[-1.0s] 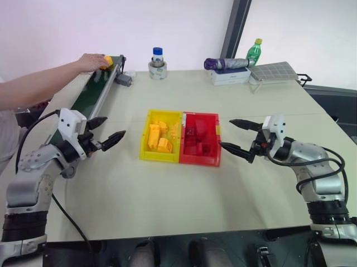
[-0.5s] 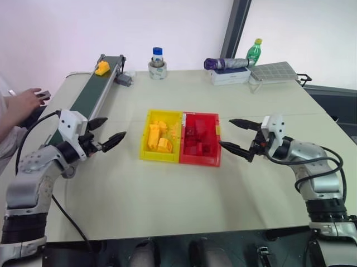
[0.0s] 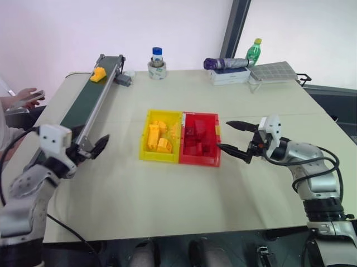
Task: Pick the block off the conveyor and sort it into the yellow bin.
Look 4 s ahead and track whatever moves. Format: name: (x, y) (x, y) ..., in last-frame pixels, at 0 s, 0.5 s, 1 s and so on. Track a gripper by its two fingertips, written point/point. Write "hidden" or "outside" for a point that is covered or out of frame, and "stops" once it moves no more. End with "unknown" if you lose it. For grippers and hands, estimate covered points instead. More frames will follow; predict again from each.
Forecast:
yellow toy block: (98, 75) (95, 81) (90, 89) (86, 97) (79, 105) (77, 112) (105, 98) (156, 127) (163, 135)
left gripper: (85, 125)/(109, 135) (36, 139)/(65, 138) (37, 139)/(66, 139) (37, 113)/(65, 113) (61, 106)/(82, 110) (71, 111)/(84, 114) (100, 97)/(111, 102) (151, 121)/(160, 128) (120, 115)/(138, 128)
right gripper: (226, 123)/(217, 145) (225, 120)/(215, 142) (224, 120)/(215, 142) (221, 120)/(213, 141) (219, 120)/(210, 142) (219, 123)/(209, 145) stops

